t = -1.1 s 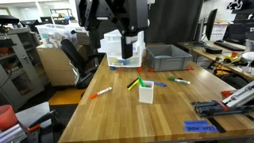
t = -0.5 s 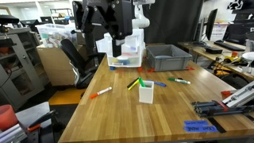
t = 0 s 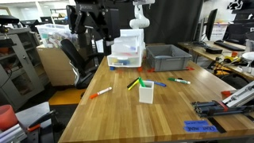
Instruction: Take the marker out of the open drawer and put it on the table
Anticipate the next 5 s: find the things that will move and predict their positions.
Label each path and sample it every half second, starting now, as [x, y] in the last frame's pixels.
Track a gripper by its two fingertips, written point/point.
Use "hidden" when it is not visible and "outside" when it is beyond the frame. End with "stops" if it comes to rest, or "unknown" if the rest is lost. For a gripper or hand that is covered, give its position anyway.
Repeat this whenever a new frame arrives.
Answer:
gripper: [108, 54]/[85, 48] [117, 43]/[93, 41] [129, 18]/[109, 27] [132, 14]/[116, 21] [124, 18]/[111, 24] [120, 30]/[109, 35] [131, 31]/[120, 38] [132, 40]/[121, 46] [133, 44]/[123, 49] [132, 45]/[124, 48] [131, 46]/[129, 47]

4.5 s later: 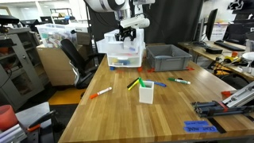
white marker with blue cap: [128, 47] [130, 43] [131, 39] [132, 35] [137, 19] [137, 22] [126, 39] [115, 67] [113, 86] [117, 97] [121, 103]
gripper: [133, 45]/[124, 49] [131, 46]/[128, 47] [131, 43]/[129, 43] [133, 34]/[131, 34] [138, 19]/[136, 20] [144, 19]/[141, 20] [127, 39]/[124, 39] [120, 66]/[118, 66] [116, 85]/[114, 84] [121, 94]/[119, 93] [126, 101]/[122, 100]

